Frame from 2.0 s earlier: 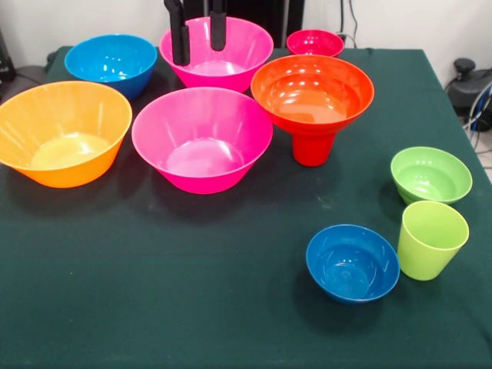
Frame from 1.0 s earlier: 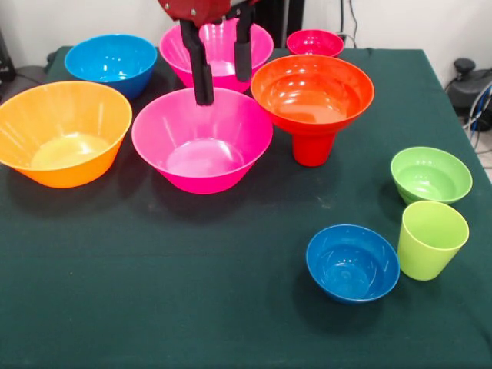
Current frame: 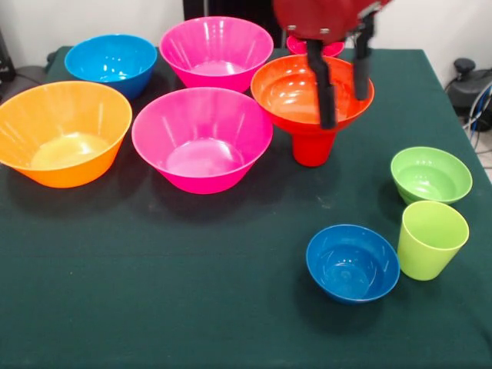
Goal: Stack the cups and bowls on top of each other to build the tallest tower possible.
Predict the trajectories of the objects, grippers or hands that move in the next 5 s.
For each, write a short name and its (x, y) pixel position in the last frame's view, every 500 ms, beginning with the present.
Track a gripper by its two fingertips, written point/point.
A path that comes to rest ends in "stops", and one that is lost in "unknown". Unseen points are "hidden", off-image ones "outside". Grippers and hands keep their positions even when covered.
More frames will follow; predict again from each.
gripper: (370, 97)/(345, 118) (428, 124)/(401, 144) (411, 148)/(380, 165) (403, 152)/(372, 169) (401, 155)/(370, 172) (399, 159)/(369, 176) (396, 164)/(366, 181) (402, 179)/(374, 197) (400, 188)/(374, 207) (401, 192)/(375, 210) (418, 193)/(392, 212)

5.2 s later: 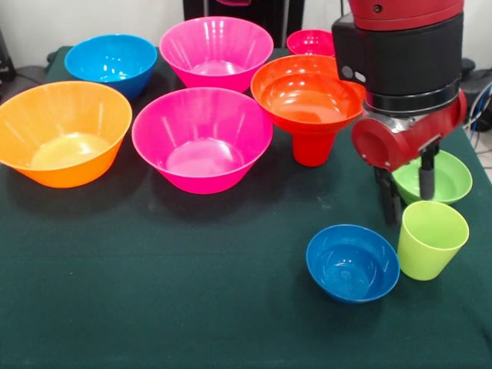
gripper: (431, 198)/(406, 218) (444, 220)/(419, 240) (445, 223)/(421, 242) (446, 224)/(423, 244) (440, 228)/(417, 248) (432, 231)/(410, 250) (419, 233)/(397, 251) (414, 233)/(393, 251) stops

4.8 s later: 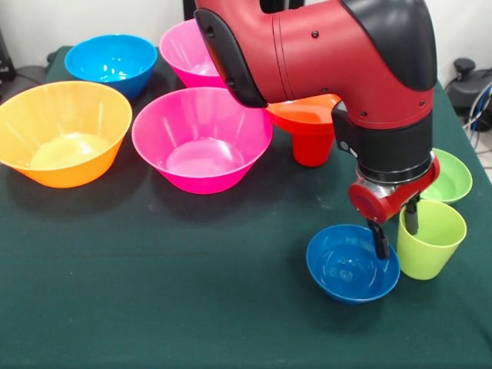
lime green cup: (430, 238) (422, 226) (421, 228) (421, 228) (421, 228) (424, 229) stops
small blue bowl: (353, 264) (366, 262) (367, 264) stops
gripper: (413, 233)/(392, 251) (404, 242)/(403, 242) (404, 242)/(403, 242) (404, 242)/(404, 242) (404, 242)/(403, 243) (417, 233)/(396, 251) (421, 232)/(401, 250) (438, 228)/(418, 246) (438, 227)/(419, 245) (432, 227)/(412, 246) (414, 234)/(408, 239)

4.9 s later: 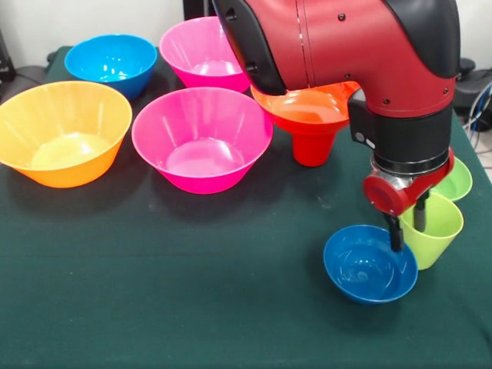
lime green cup: (427, 229) (424, 226) (423, 218) (425, 200) (429, 178) (411, 161) (383, 145) (364, 130) (355, 126) (347, 115) (309, 93)
gripper: (418, 232)/(406, 242) (408, 236)/(408, 236) (408, 236)/(408, 236) (414, 211)/(414, 211) (421, 183)/(421, 183) (399, 167)/(399, 167) (361, 147)/(361, 147) (345, 136)/(345, 136) (340, 134)/(340, 134) (330, 124)/(330, 124) (296, 101)/(296, 101)

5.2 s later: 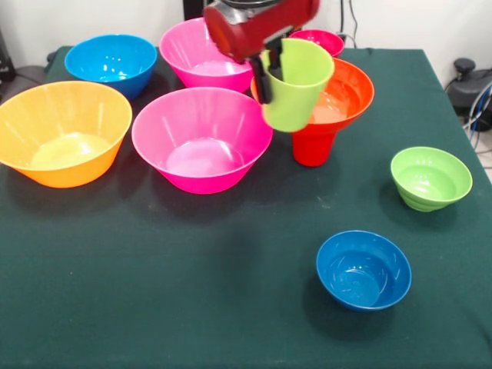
lime green cup: (294, 84) (280, 64) (287, 47) (300, 43) (309, 42) (311, 43) (307, 46) (305, 48) (306, 48) (306, 54) (303, 61)
gripper: (276, 94)/(276, 94) (257, 72)/(257, 72) (274, 56)/(274, 56) (290, 54)/(290, 54) (297, 54)/(297, 54) (299, 54)/(299, 54) (295, 57)/(295, 57) (294, 58)/(294, 58) (295, 58)/(295, 58) (295, 61)/(295, 61) (294, 74)/(294, 74)

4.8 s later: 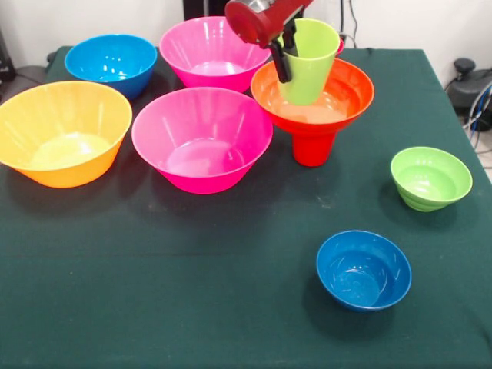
lime green cup: (306, 61) (298, 62) (307, 62) (319, 63) (327, 65) (318, 73) (316, 75) (320, 73) (321, 74) (302, 75) (281, 68)
gripper: (295, 71)/(295, 71) (287, 73)/(287, 73) (289, 67)/(289, 67) (313, 67)/(313, 67) (318, 70)/(318, 70) (313, 77)/(313, 77) (309, 78)/(309, 78) (311, 71)/(311, 71) (316, 77)/(316, 77) (294, 79)/(294, 79) (274, 70)/(274, 70)

